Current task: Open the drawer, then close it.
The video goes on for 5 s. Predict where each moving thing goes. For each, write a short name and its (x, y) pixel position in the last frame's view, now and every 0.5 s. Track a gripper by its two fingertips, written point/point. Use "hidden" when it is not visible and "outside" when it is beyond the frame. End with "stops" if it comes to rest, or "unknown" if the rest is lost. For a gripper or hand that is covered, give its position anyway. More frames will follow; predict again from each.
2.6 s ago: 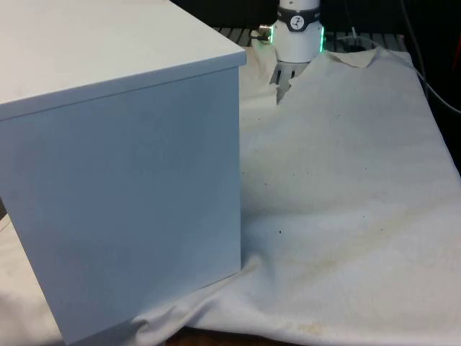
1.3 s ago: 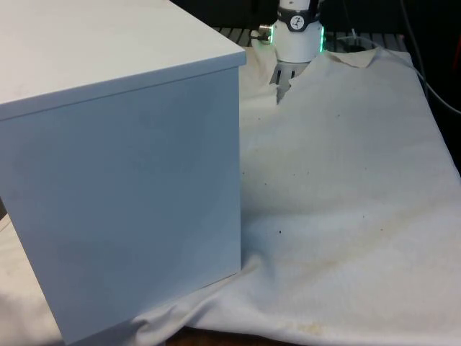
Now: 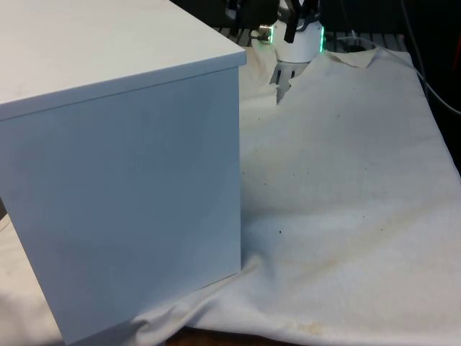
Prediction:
white drawer: hidden hidden hidden hidden hidden hidden hidden hidden (176, 66) (198, 65) (223, 62)
black robot gripper: (233, 35)/(289, 42) (221, 34)/(276, 41) (215, 34)/(268, 43) (209, 38)/(259, 50) (201, 45)/(247, 61) (201, 49)/(234, 62) (205, 51)/(218, 58) (221, 52)/(229, 57) (239, 53)/(246, 57) (264, 51)/(271, 56) (288, 51)/(296, 55)

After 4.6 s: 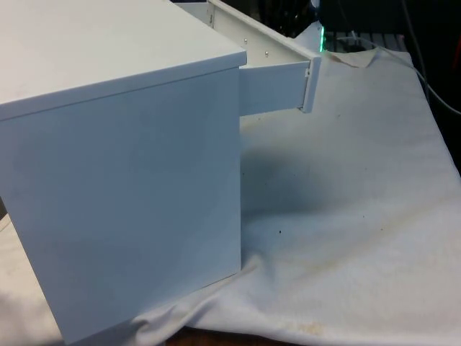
white drawer: (204, 64) (228, 62) (239, 61) (237, 65) (232, 68) (230, 68) (229, 68) (229, 68) (229, 68) (229, 68) (209, 67)
black robot gripper: (269, 51)/(277, 55) (293, 50)/(300, 55) (304, 50)/(311, 54) (300, 48)/(312, 55) (303, 49)/(326, 60) (315, 53)/(348, 68) (312, 56)/(346, 73) (306, 59)/(338, 77) (309, 75)/(316, 79) (294, 68)/(300, 71) (279, 57)/(285, 61)

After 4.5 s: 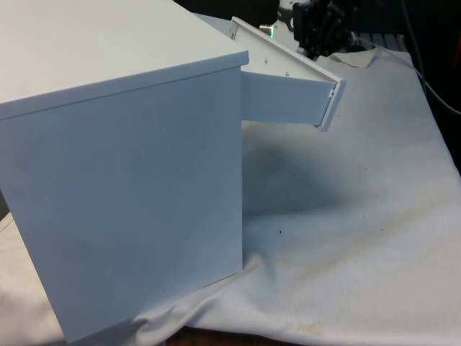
white drawer: (229, 68) (209, 67) (189, 66) (169, 65) (149, 68) (139, 69) hidden hidden hidden hidden hidden
black robot gripper: (294, 68)/(300, 71) (279, 57)/(285, 61) (265, 47)/(270, 50) (250, 36)/(256, 39) (231, 37)/(237, 40) (215, 37)/(220, 40) (211, 34)/(216, 37) (227, 24)/(232, 26) (251, 12)/(256, 15) (268, 14)/(273, 17) (278, 16)/(283, 19)

